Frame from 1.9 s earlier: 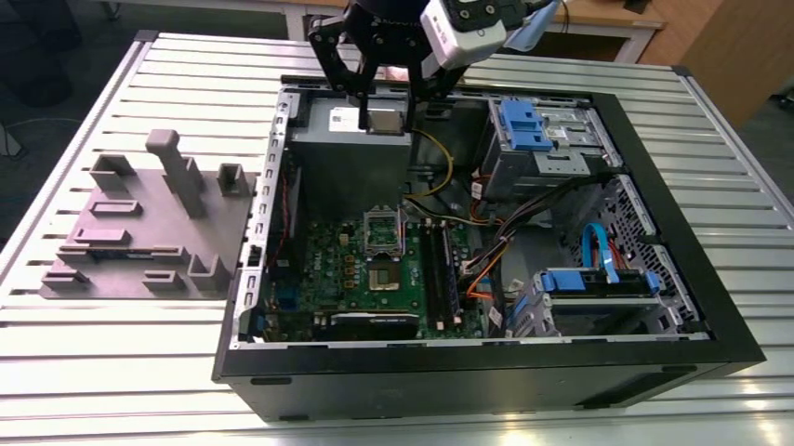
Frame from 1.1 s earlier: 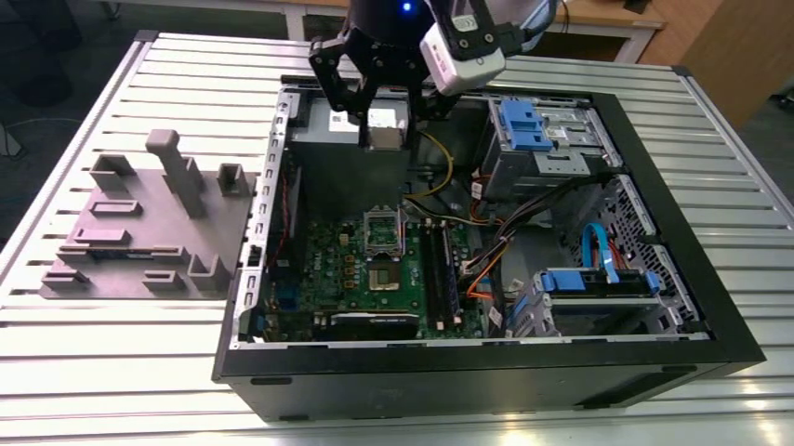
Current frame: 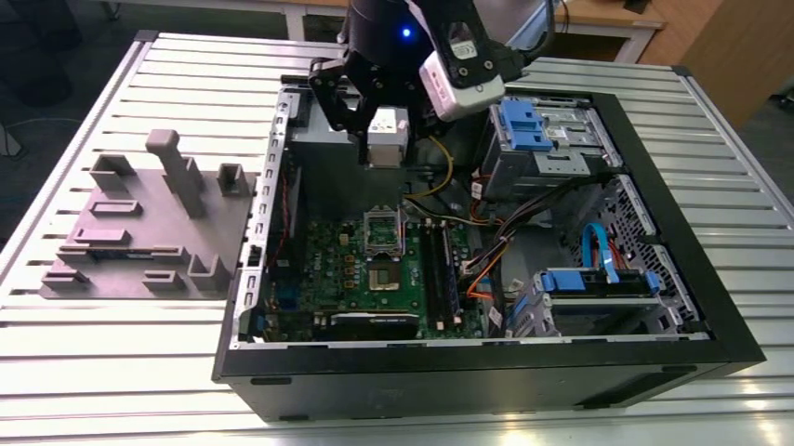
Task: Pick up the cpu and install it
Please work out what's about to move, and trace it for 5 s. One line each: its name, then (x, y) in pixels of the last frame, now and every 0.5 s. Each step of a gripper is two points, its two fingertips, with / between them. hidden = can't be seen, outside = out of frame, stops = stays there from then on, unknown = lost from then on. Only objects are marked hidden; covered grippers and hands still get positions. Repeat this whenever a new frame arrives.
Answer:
square silver CPU: (385, 156) (385, 161) (385, 169) (385, 179) (385, 186) (385, 193) (385, 196) (385, 197) (385, 202) (384, 207) (384, 214)
gripper: (406, 164)/(369, 162) (406, 166)/(369, 165) (406, 177)/(369, 175) (406, 186)/(369, 185) (406, 193)/(369, 192) (407, 201)/(370, 200) (407, 204)/(371, 203) (407, 204)/(371, 203) (406, 208)/(371, 207) (405, 214)/(371, 213) (405, 222)/(371, 221)

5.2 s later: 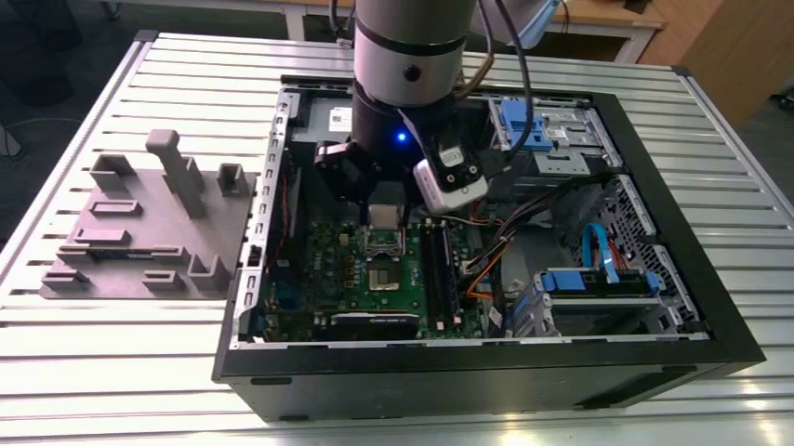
square silver CPU: (383, 217) (383, 218) (383, 219) (383, 219) (383, 221) (383, 224) (383, 229) (383, 233) (383, 237) (383, 242) (384, 245)
gripper: (405, 224)/(371, 223) (405, 226)/(371, 226) (405, 226)/(371, 226) (405, 227)/(371, 226) (404, 228)/(371, 228) (404, 231)/(370, 231) (404, 231)/(370, 231) (404, 232)/(371, 232) (403, 237)/(371, 237) (405, 247)/(372, 246) (407, 251)/(375, 251)

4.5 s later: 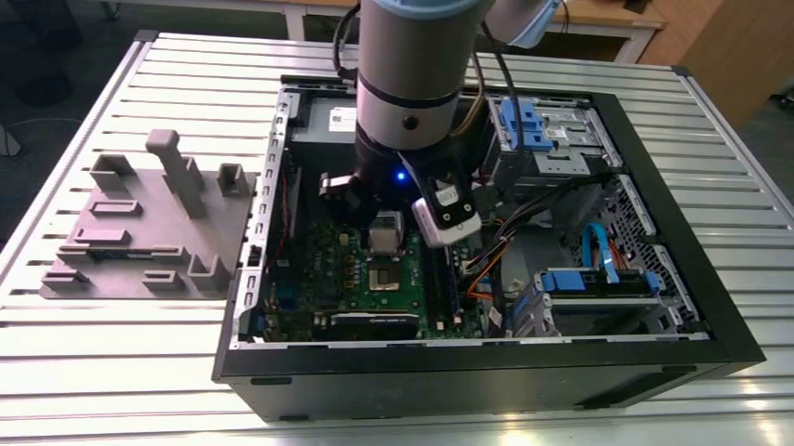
square silver CPU: (383, 242) (384, 245) (385, 248) (386, 249) (386, 251) (386, 253) (386, 256) (386, 258) (386, 261) stops
gripper: (405, 247)/(372, 246) (407, 251)/(375, 251) (407, 254)/(375, 254) (407, 254)/(376, 254) (407, 256)/(376, 256) (407, 259)/(375, 259) (407, 262)/(375, 262) (406, 263)/(375, 262) (406, 266)/(375, 266) stops

